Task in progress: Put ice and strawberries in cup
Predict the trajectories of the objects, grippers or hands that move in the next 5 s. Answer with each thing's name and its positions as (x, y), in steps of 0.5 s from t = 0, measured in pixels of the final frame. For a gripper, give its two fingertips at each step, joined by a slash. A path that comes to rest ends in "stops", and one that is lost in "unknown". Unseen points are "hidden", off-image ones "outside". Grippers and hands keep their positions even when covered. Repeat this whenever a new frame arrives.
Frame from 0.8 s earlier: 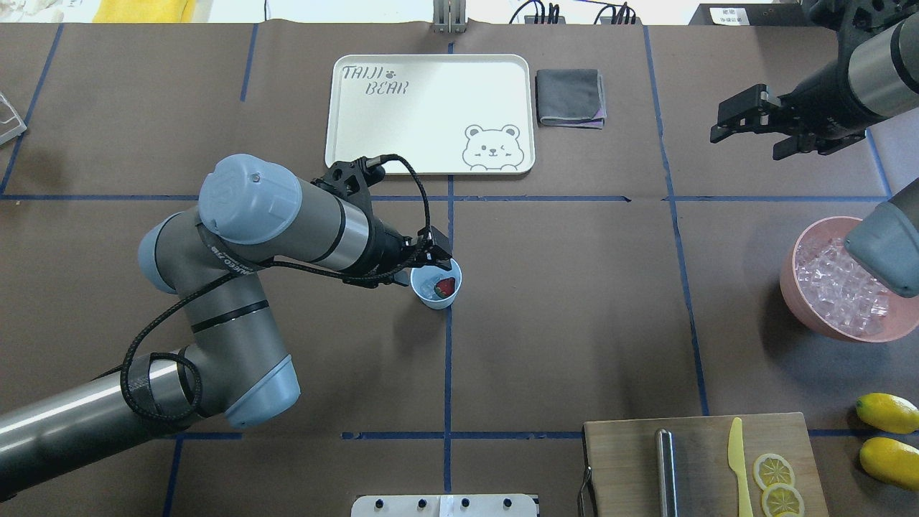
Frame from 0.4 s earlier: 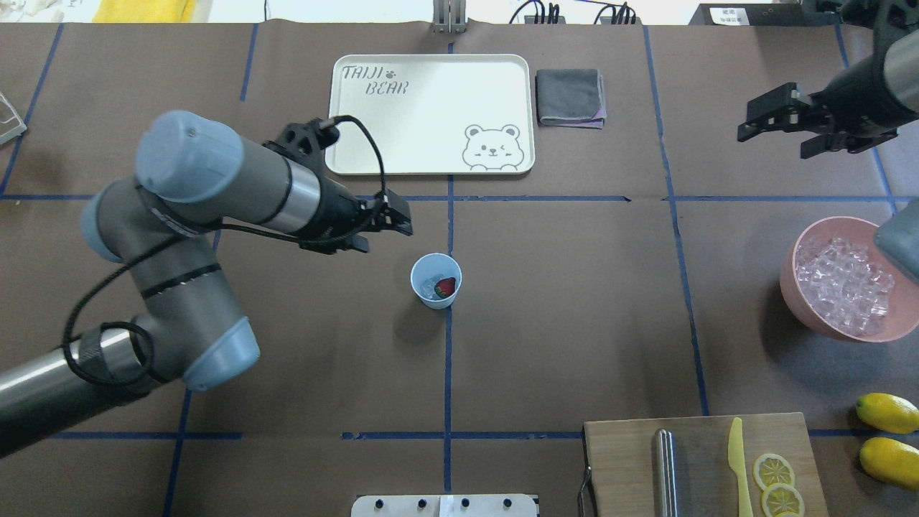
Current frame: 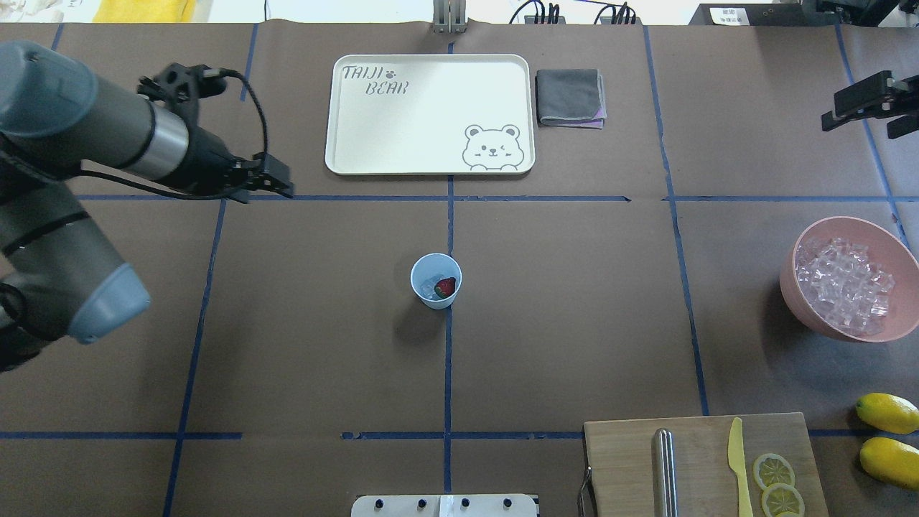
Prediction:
robot's left gripper: (185, 184)/(227, 187) outside outside outside outside outside outside outside outside outside outside
robot's right gripper: (851, 125)/(913, 127) outside outside outside outside outside stops

